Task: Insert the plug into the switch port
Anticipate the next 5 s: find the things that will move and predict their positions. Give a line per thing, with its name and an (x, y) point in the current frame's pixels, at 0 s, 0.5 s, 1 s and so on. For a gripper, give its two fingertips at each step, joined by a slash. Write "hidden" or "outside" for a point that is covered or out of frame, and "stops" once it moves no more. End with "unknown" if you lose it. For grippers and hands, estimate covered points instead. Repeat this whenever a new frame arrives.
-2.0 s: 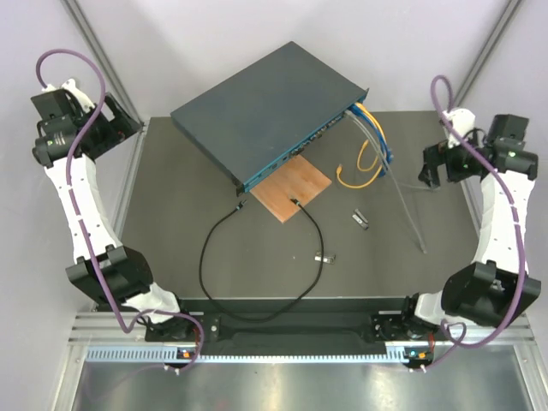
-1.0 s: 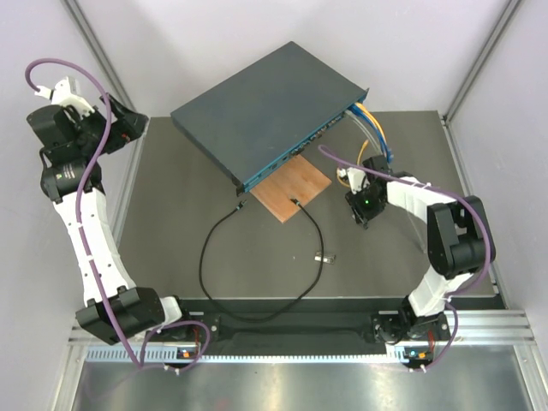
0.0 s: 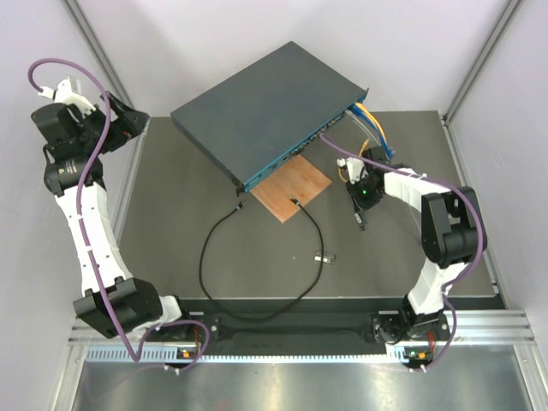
small silver transceiver plug: (362, 218) (369, 218) (364, 197) (372, 163) (382, 150) (382, 152) hidden hidden (364, 206) (363, 208) (363, 211)
robot's left gripper: (123, 130)/(146, 115) (126, 128)/(147, 114) (157, 112)/(180, 106) (300, 127)/(323, 142) (350, 157)/(372, 174) (363, 162)/(378, 175) (369, 163)/(374, 168) (364, 173)/(367, 176) (352, 205)/(353, 209) (351, 215)/(351, 218) (351, 216)/(351, 220)
robot's right gripper: (358, 210)/(361, 208) (363, 212)/(365, 211) (354, 193)/(355, 192) (375, 144)/(376, 144) (389, 137)/(391, 137) (388, 142)/(389, 142) (387, 145)/(388, 145) (381, 154)/(405, 152) (373, 213)/(386, 183) (367, 217)/(371, 197) (363, 218)/(367, 199)

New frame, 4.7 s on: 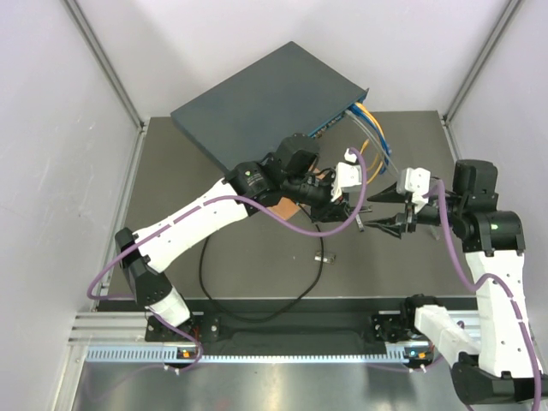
small silver transceiver plug: (363, 210) (363, 211) (361, 195) (358, 179) (358, 173) (357, 172) (355, 178) (352, 179) stops
robot's left gripper: (351, 216)/(351, 220) (350, 218)/(350, 222) (345, 202)/(347, 216) (330, 159)/(335, 163) (344, 162)/(347, 162) (351, 167)/(351, 167) (349, 173)/(349, 173) (347, 176)/(347, 176) (348, 181)/(348, 181) stops
robot's right gripper: (364, 220)/(367, 200) (363, 214)/(365, 200) (362, 205)/(363, 203) (364, 178)/(365, 176) (360, 169)/(361, 167) (358, 172)/(360, 168) (360, 188)/(368, 171) (352, 195)/(358, 180) (354, 188)/(357, 180) stops

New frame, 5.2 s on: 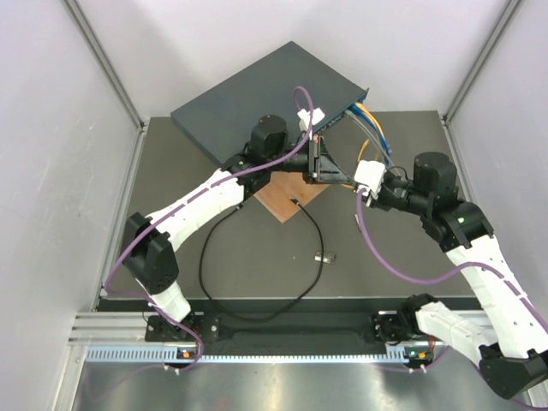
small silver transceiver plug: (354, 182) (355, 186) (353, 184) (344, 175) (344, 159) (340, 144) (337, 136) (335, 135) stops
robot's left gripper: (350, 180)/(350, 180) (350, 182)/(350, 182) (336, 151)/(345, 148) (214, 74)/(228, 70) (169, 136)/(176, 119) (190, 150)/(195, 134) (212, 153)/(218, 140) stops
robot's right gripper: (354, 188)/(356, 181) (354, 189)/(355, 186) (353, 189)/(355, 186) (345, 184)/(346, 182) (346, 171)/(347, 169) (342, 157)/(345, 155) (338, 148)/(341, 146) (337, 148)/(339, 147) (336, 144)/(338, 142) stops

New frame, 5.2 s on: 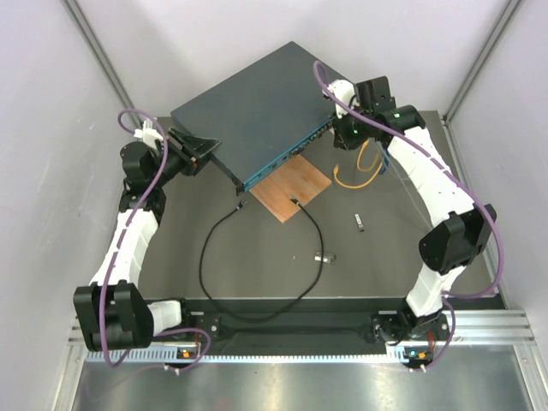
robot's right gripper: (335, 144)/(337, 142) (331, 139)/(333, 138) (324, 139)/(333, 131) (330, 149)/(343, 138) (346, 143)/(351, 139) (338, 139)/(342, 137) (334, 134)/(336, 133) (330, 131)/(330, 131) (329, 130)/(329, 130) (327, 129)/(327, 129) (327, 141)/(341, 133)

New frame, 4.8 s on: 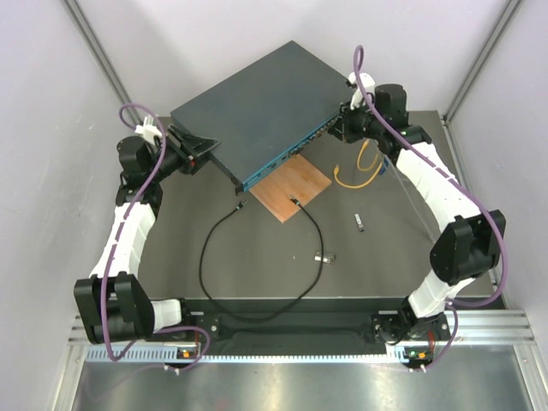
small silver transceiver plug: (360, 223) (360, 223) (360, 223) (359, 222) (357, 215) (356, 194) (341, 221) (338, 233) hidden (332, 228) (337, 225)
robot's left gripper: (214, 152)/(218, 141) (208, 149)/(215, 134) (185, 139)/(196, 125) (181, 138)/(195, 126) (175, 127)/(192, 118) (241, 106)/(259, 135) (323, 206)/(315, 229) (333, 230)/(325, 244) (328, 240)/(328, 240) (323, 241)/(323, 241) (327, 229)/(327, 229)
robot's right gripper: (327, 130)/(329, 129) (346, 155)/(366, 141) (363, 217)/(375, 209) (358, 227)/(366, 222) (360, 225)/(360, 225) (359, 198)/(359, 197) (345, 226)/(346, 226) (337, 240)/(337, 239) (338, 249)/(335, 239) (346, 213)/(361, 186) (366, 238)/(377, 205)

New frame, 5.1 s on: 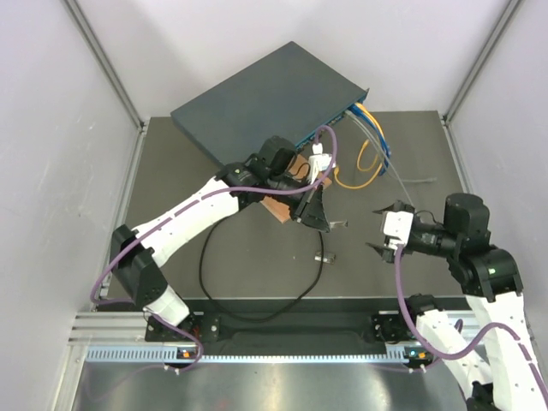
small silver transceiver plug: (338, 224) (340, 223) (342, 222) (341, 220) (337, 215) (340, 195) (350, 165) (348, 150) (344, 140) (341, 131) (341, 131)
robot's left gripper: (330, 230)/(330, 230) (334, 229)/(334, 229) (336, 228)/(336, 228) (332, 188)/(338, 190) (256, 96)/(268, 96) (169, 137)/(177, 122) (196, 154)/(199, 139) (211, 146)/(212, 135) stops
robot's right gripper: (367, 240)/(373, 212) (351, 236)/(351, 217) (345, 227)/(345, 219) (347, 221)/(347, 218) (345, 218)/(345, 215) (343, 211)/(344, 209) (359, 171)/(360, 169) (355, 160)/(356, 159) (352, 151)/(354, 150) (344, 142)/(346, 141) (342, 141)/(344, 140)

